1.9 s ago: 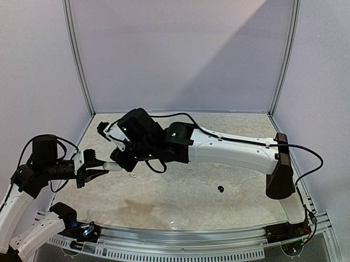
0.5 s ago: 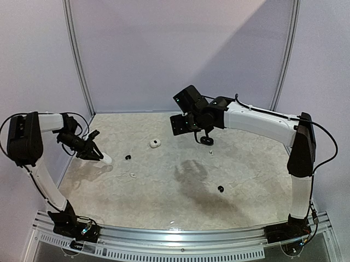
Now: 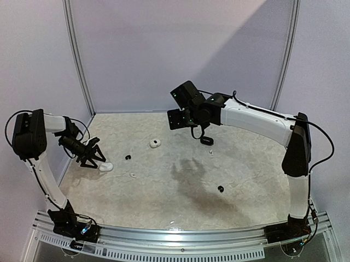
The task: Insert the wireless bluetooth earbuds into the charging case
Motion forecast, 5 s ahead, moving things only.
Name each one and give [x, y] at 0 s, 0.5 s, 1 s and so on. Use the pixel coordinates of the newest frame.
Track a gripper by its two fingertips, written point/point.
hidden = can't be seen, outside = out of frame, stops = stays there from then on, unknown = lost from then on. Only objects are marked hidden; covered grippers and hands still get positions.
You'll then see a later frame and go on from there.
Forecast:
cream charging case: [155, 144] [155, 144] [155, 144] [155, 144] [155, 144] [155, 144] [155, 144] [155, 144] [149, 137] [124, 120] [108, 128]
robot's left gripper: [97, 167]/[105, 160] [88, 160]/[100, 155] [82, 142]/[93, 141] [80, 136]/[91, 137] [92, 135]/[102, 141] [133, 131]/[145, 138] [146, 140]/[157, 148] [152, 142]/[158, 148] [149, 144]/[153, 148] [114, 117]/[118, 126] [106, 125]/[109, 134]
robot's right gripper: [172, 120]/[191, 117] [170, 121]/[192, 116] [175, 121]/[196, 113] [184, 117]/[204, 108] [176, 126]/[194, 119] [179, 144]/[197, 138] [192, 136]/[212, 131] [195, 138]/[215, 132] [193, 137]/[213, 132] [174, 100]/[193, 97] [168, 108]/[186, 105]

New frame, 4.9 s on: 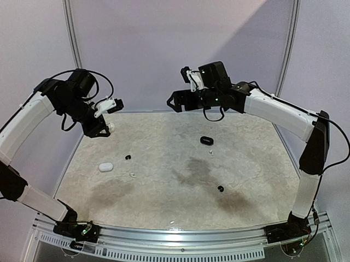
cream charging case: [107, 129] [112, 126] [117, 123] [119, 123] [120, 124] [132, 124] [126, 102] [123, 103] [120, 106] [119, 108] [118, 109]
robot's left gripper: [105, 126]/[109, 135] [106, 117]/[108, 128] [116, 119]/[117, 132] [119, 117]/[119, 131] [120, 118]/[120, 132] [106, 113]/[113, 138] [117, 119]/[113, 133] [120, 119]/[117, 132] [119, 113]/[117, 122] [119, 112]/[117, 119] [118, 112]/[116, 116]
robot's right gripper: [168, 103]/[186, 101] [164, 111]/[181, 108] [126, 112]/[139, 112] [122, 121]/[128, 122] [123, 124]/[125, 125] [135, 126]/[138, 125] [132, 102]/[133, 98] [125, 106]/[127, 103] [126, 109]/[127, 105] stops

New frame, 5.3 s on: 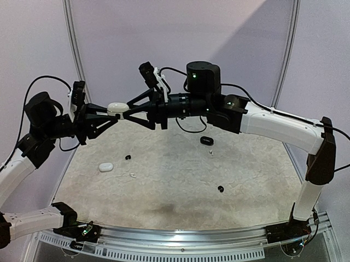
cream charging case: [118, 111] [120, 121] [124, 128] [127, 130] [126, 130] [126, 131] [126, 132] [126, 132] [125, 132] [124, 129] [120, 121]
cream earbud: [211, 152] [211, 152] [211, 152] [211, 152] [211, 152] [211, 152] [211, 152] [211, 152] [211, 152] [211, 151] [164, 116]
robot's left gripper: [117, 114]/[116, 119] [118, 121]/[118, 127] [119, 131]/[119, 137] [126, 137]/[127, 140] [124, 134]/[124, 138] [124, 136]/[125, 140] [124, 137]/[125, 140] [123, 137]/[124, 140] [123, 137]/[124, 141] [122, 136]/[123, 140] [116, 121]/[118, 125]
robot's right gripper: [125, 115]/[129, 105] [123, 122]/[127, 113] [122, 118]/[128, 109] [132, 103]/[140, 97] [194, 109]/[208, 109] [206, 148]/[217, 144] [208, 151]/[215, 148] [209, 151]/[213, 150] [209, 152]/[213, 151] [210, 152]/[213, 151] [170, 101]/[173, 100]

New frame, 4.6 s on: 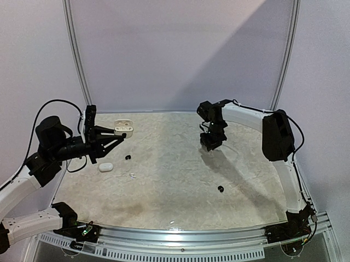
cream charging case: [124, 129] [120, 119] [116, 111] [114, 108] [114, 107] [114, 107] [114, 106] [113, 105] stops
cream earbud: [211, 151] [155, 110] [121, 94] [117, 101] [116, 103] [116, 104] [116, 103] [116, 101] stops
robot's left gripper: [121, 134]/[123, 138] [116, 120]/[118, 124] [114, 115]/[116, 119] [113, 113]/[115, 117] [112, 112]/[114, 115] [112, 112]/[114, 116] [113, 112]/[114, 116] [112, 111]/[114, 114] stops
robot's right gripper: [209, 149]/[212, 149] [153, 90]/[156, 88] [117, 88]/[119, 85] [116, 94]/[118, 90] [116, 99]/[118, 95] [116, 101]/[118, 97] [116, 102]/[118, 97] [115, 104]/[118, 98] [114, 109]/[119, 98] [112, 104]/[121, 89] [114, 104]/[121, 92]

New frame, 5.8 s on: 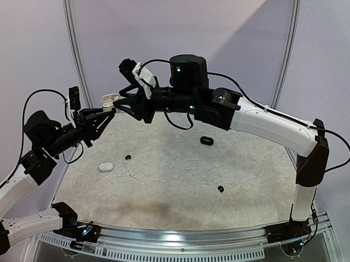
robot's right gripper: [115, 104]/[121, 94] [116, 103]/[121, 93] [118, 101]/[121, 96] [116, 96]/[118, 92] [118, 101]/[119, 98] [117, 101]/[119, 97] [116, 102]/[119, 97] [113, 105]/[116, 99] [112, 106]/[115, 99] [111, 105]/[115, 99] [113, 103]/[115, 99]

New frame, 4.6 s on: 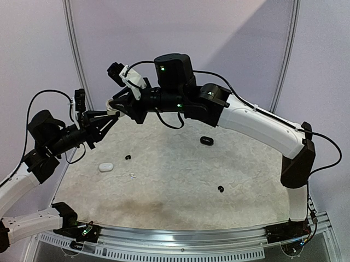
cream charging case: [116, 108] [116, 108] [116, 108] [116, 108] [118, 110] [122, 117] [123, 117] [123, 118] [122, 118] [114, 117] [109, 117]
cream earbud: hidden hidden [119, 106] [120, 106] [121, 108] [125, 116] hidden hidden hidden hidden [112, 115]
robot's left gripper: [115, 113]/[117, 117] [115, 114]/[117, 117] [115, 113]/[117, 117] [114, 112]/[116, 115] [117, 117]/[118, 120] [121, 123]/[123, 126] [122, 122]/[124, 126] [122, 123]/[124, 126] [122, 123]/[124, 127] [116, 123]/[118, 126] [109, 124]/[111, 126]
robot's right gripper: [112, 104]/[115, 99] [113, 103]/[115, 100] [115, 99]/[116, 98] [114, 99]/[114, 99] [113, 88]/[119, 83] [123, 110]/[135, 102] [122, 117]/[132, 112] [125, 116]/[130, 113] [121, 117]/[124, 115] [132, 94]/[135, 92] [170, 154]/[173, 153]

